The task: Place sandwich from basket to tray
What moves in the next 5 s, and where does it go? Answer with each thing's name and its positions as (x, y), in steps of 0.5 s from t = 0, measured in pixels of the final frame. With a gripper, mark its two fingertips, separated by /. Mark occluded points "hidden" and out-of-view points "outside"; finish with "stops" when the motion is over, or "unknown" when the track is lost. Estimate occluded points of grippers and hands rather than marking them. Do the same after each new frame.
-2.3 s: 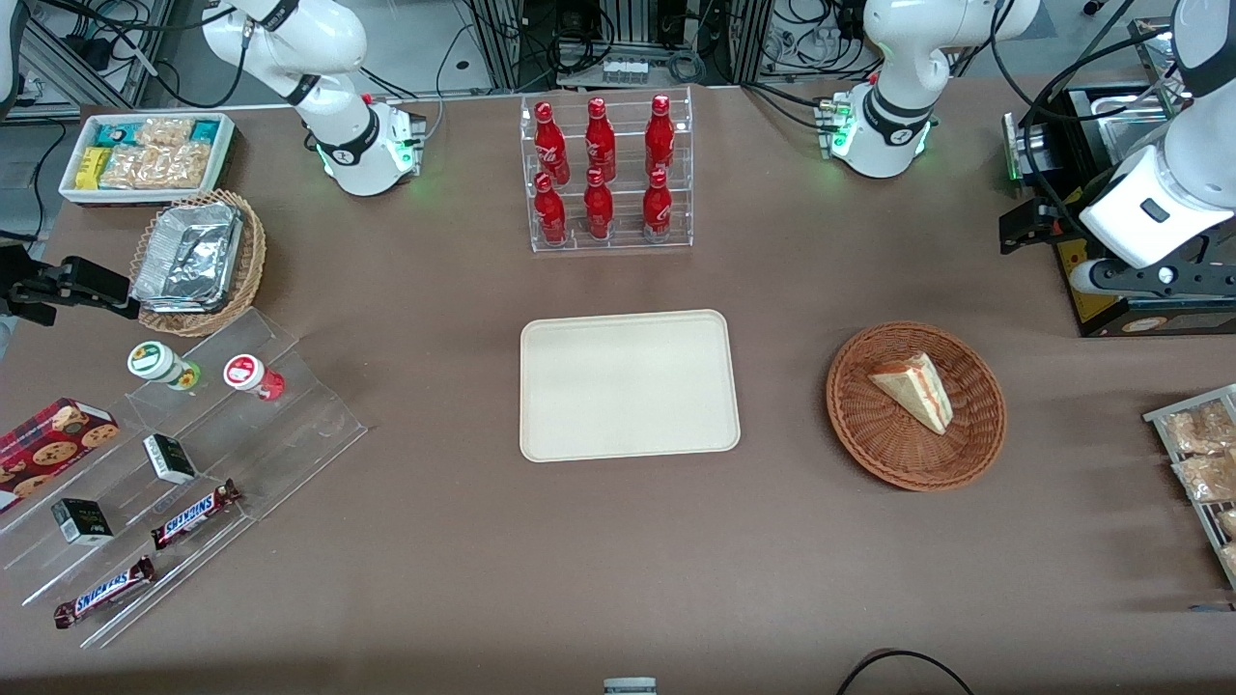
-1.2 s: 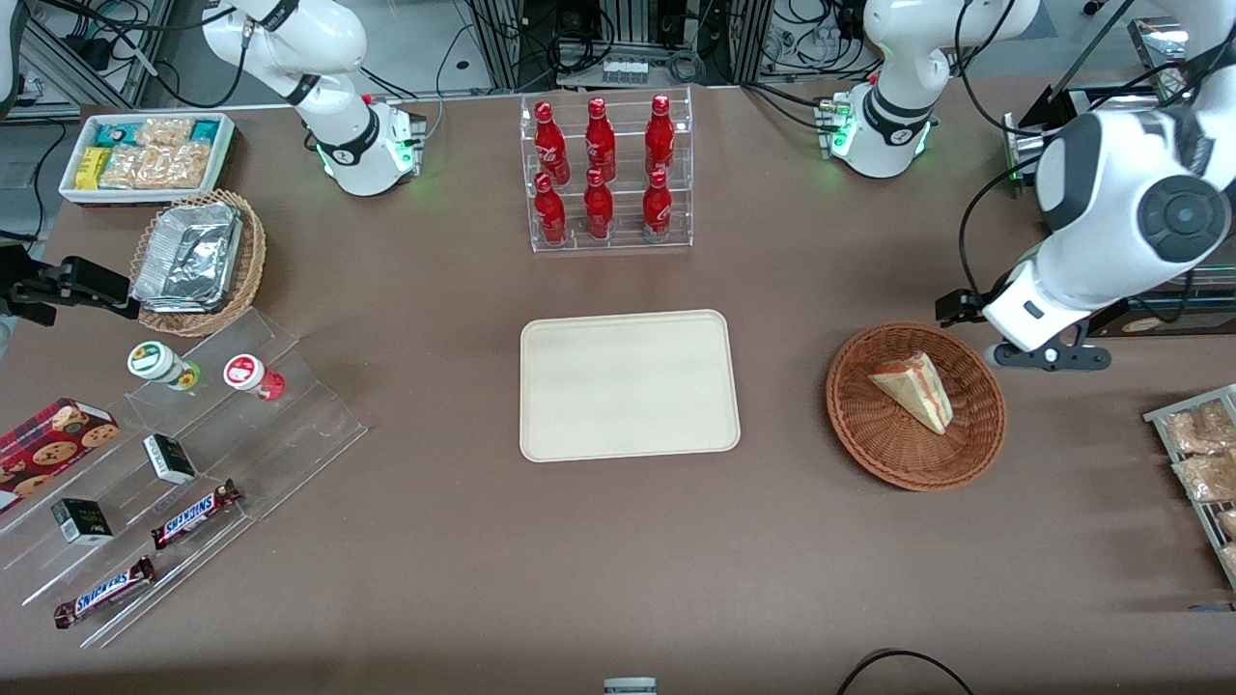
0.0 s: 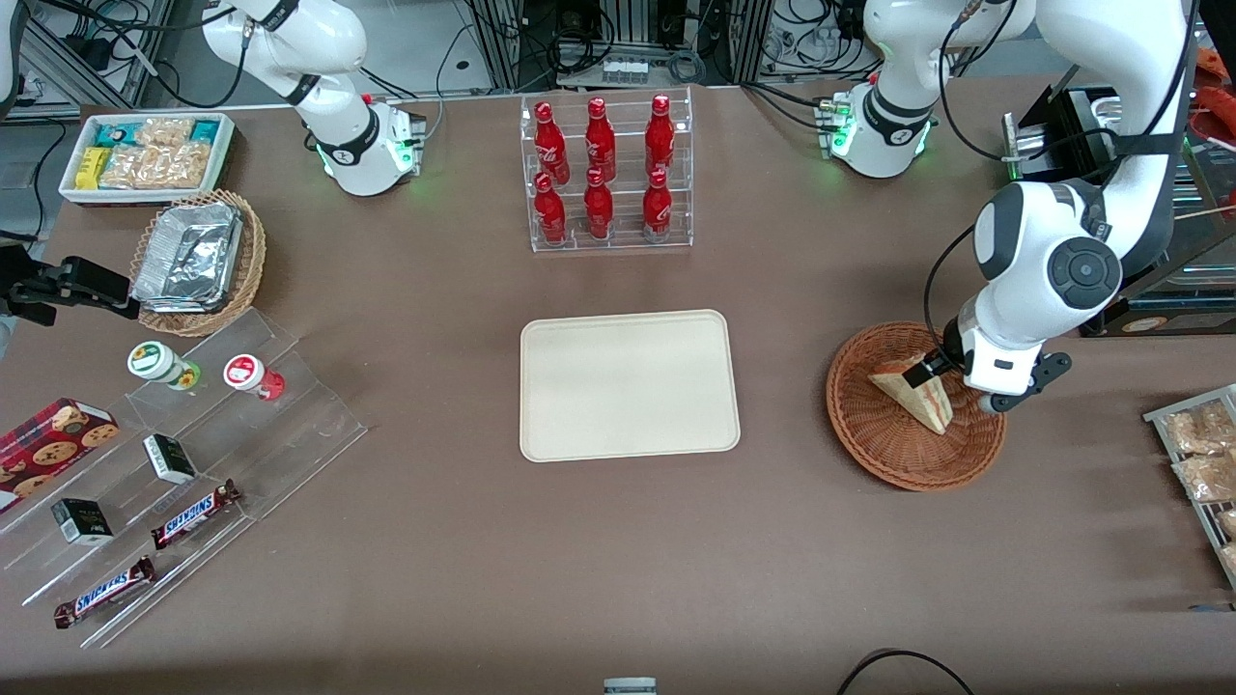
triangular sandwich: (914, 390) (914, 390) (914, 390) (914, 390) (918, 390) (899, 392) (834, 392) (748, 389) (662, 387) (641, 386) (637, 386)
gripper: (913, 378)/(957, 349) (909, 386)/(949, 353) (901, 390)/(939, 358) (894, 393)/(930, 361) (903, 382)/(917, 370) (912, 371)/(921, 366) (840, 369)/(849, 366) (721, 354)/(731, 354) (652, 351)/(661, 352) (633, 356)/(642, 356) (636, 361)/(644, 360)

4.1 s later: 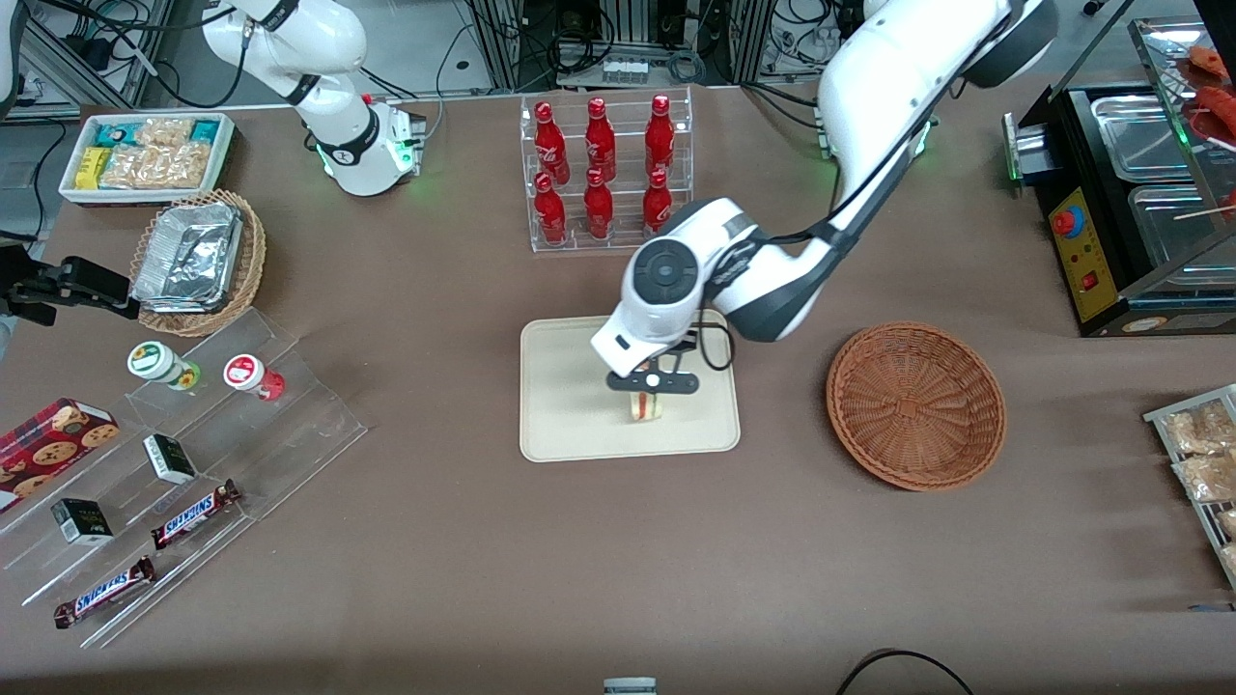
gripper: (644, 353)/(653, 353) (634, 357)/(643, 357) (635, 361)/(644, 361) (632, 363)/(641, 362) (629, 364)/(641, 363) (612, 366)/(657, 362) (610, 365)/(663, 358) (619, 354)/(677, 352) (673, 362)/(736, 371) (788, 363)/(854, 380) (822, 361)/(889, 377)

